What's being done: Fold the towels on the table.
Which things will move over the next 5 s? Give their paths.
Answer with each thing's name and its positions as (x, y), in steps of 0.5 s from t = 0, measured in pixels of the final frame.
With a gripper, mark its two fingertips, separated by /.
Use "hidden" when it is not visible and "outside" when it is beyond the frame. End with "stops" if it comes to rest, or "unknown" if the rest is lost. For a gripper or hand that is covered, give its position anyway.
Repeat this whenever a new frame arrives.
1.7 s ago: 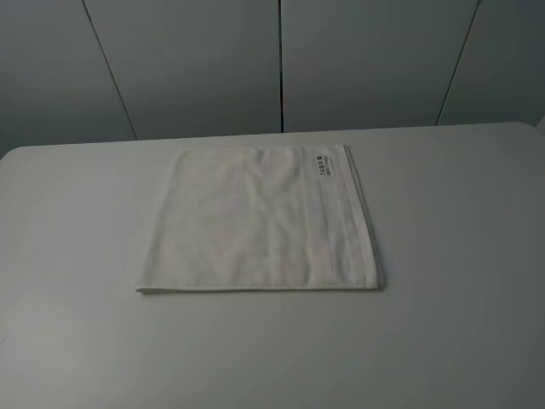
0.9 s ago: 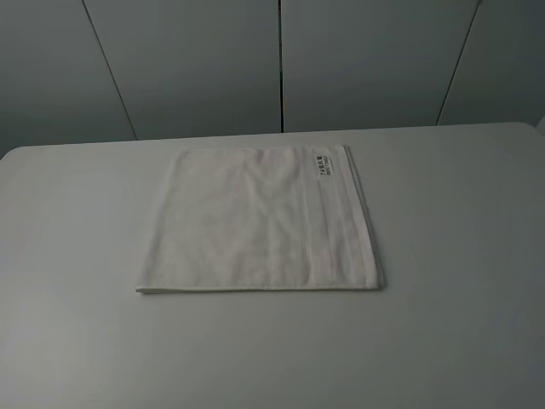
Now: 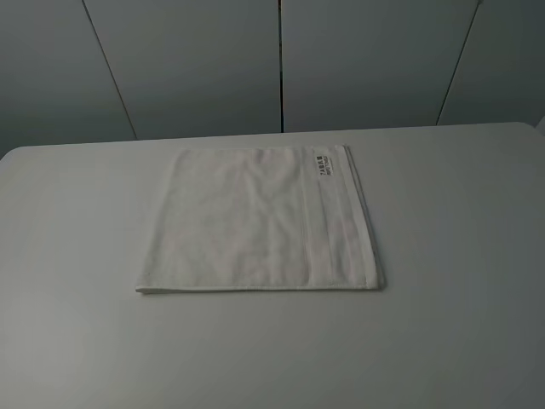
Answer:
left gripper: outside outside outside outside (97, 225)/(83, 185) (127, 255)/(124, 213) (137, 286)/(143, 242) (139, 296)/(147, 251) (141, 302)/(149, 257) (142, 306)/(151, 262) (142, 306)/(151, 262)
right gripper: outside outside outside (448, 114)/(479, 97) (382, 206)/(402, 170) (357, 268)/(361, 229) (354, 289)/(355, 253) (360, 298)/(359, 261) (368, 306)/(364, 267) (372, 310)/(368, 271) (370, 304)/(367, 271)

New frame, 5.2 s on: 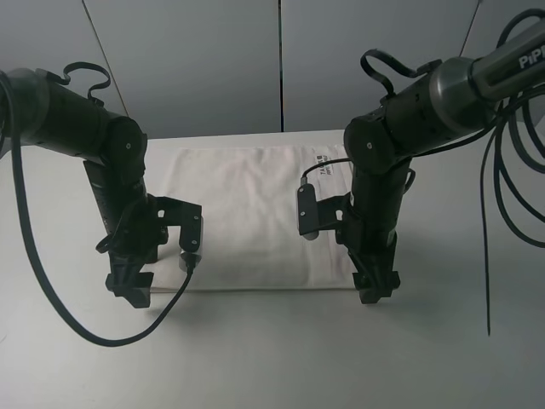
white towel: (262, 219) (262, 218) (260, 216) (260, 216) (260, 216) (260, 222) (264, 238) (266, 232) (269, 226) (271, 220) (271, 203)
left gripper: (142, 306)/(151, 262) (142, 306)/(151, 262) (142, 306)/(151, 262) (140, 303)/(148, 264) (127, 290)/(136, 276) (126, 292)/(136, 279) (123, 294)/(137, 287) (125, 276)/(135, 268) (126, 258)/(133, 250) (128, 238)/(132, 230) (133, 207)/(136, 200)
right gripper: (370, 302)/(366, 271) (370, 297)/(366, 270) (376, 285)/(371, 272) (376, 285)/(371, 272) (376, 286)/(371, 273) (376, 293)/(371, 281) (377, 307)/(371, 297) (381, 286)/(377, 276) (385, 265)/(383, 255) (388, 244)/(386, 234) (375, 221)/(375, 211)

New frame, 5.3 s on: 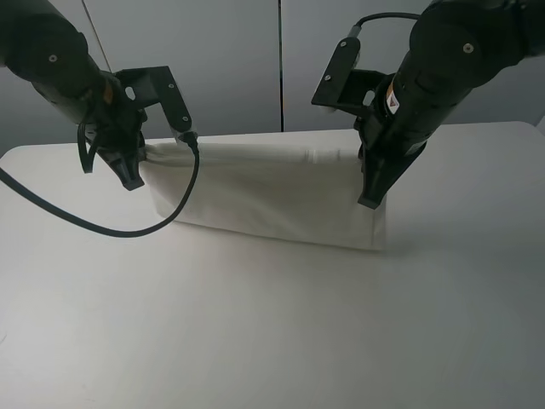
white towel: (271, 192) (268, 199) (275, 212) stops
left gripper: (135, 187)/(138, 181) (142, 189)/(144, 182) (139, 185)/(147, 170) (141, 183)/(147, 168) (137, 145)/(119, 134) (162, 157)/(122, 153) (170, 176)/(130, 172) (181, 183)/(143, 177) (181, 192)/(143, 185) stops
right gripper: (367, 205)/(368, 197) (351, 213)/(353, 204) (349, 204)/(342, 186) (343, 200)/(362, 205) (356, 192)/(419, 183) (358, 196)/(426, 200) (346, 214)/(409, 223) (340, 208)/(402, 219) (335, 210)/(396, 224) (341, 220)/(401, 235) (338, 221)/(397, 237)

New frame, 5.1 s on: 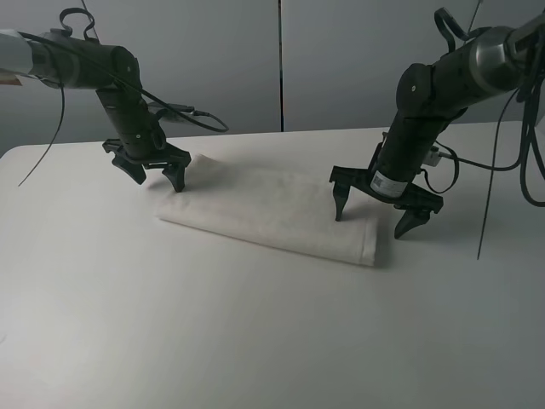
white towel: (276, 213) (276, 213) (275, 212) (273, 211) (268, 208) (258, 200) (242, 191) (230, 185) (222, 181) (217, 180) (215, 181)
left gripper: (180, 192)/(141, 184) (180, 192)/(141, 184) (180, 192)/(141, 184) (179, 192)/(141, 184) (178, 193)/(140, 184) (176, 193)/(139, 185) (175, 193)/(138, 185) (176, 193)/(138, 185) (176, 193)/(139, 186) (170, 191)/(133, 182) (155, 165)/(118, 156)
right gripper: (337, 221)/(396, 238) (331, 224)/(390, 237) (343, 226)/(371, 226) (342, 227)/(363, 224) (337, 215)/(355, 211) (320, 183)/(341, 179) (282, 154)/(305, 154) (251, 137)/(274, 142) (225, 130)/(249, 135) (213, 128)/(238, 133) (213, 130)/(237, 135)

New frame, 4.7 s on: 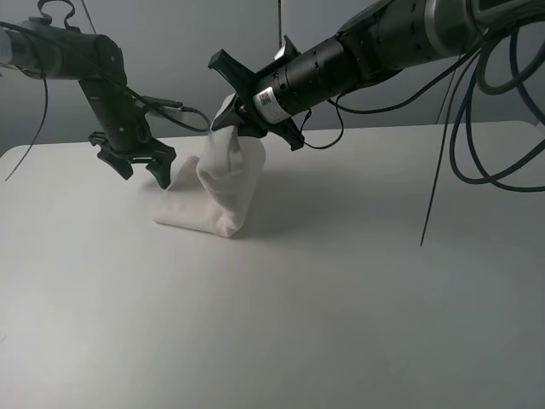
white towel: (215, 181) (215, 181) (208, 172) (205, 175) (209, 179) (217, 196) stops
left gripper: (165, 188)/(128, 179) (147, 147)/(110, 139) (142, 105)/(101, 95) (129, 83)/(87, 77) (152, 21)/(116, 34) (156, 15)/(121, 31) (151, 18)/(115, 31) (118, 36)/(76, 36) (35, 85)/(6, 77) outside outside
right gripper: (212, 130)/(237, 135) (213, 130)/(238, 135) (206, 116)/(231, 123) (209, 119)/(234, 125) (209, 117)/(236, 129) (183, 89)/(233, 132) (187, 96)/(241, 128) (245, 101)/(303, 90) (358, 108)/(381, 97) (505, 143)/(530, 127) outside

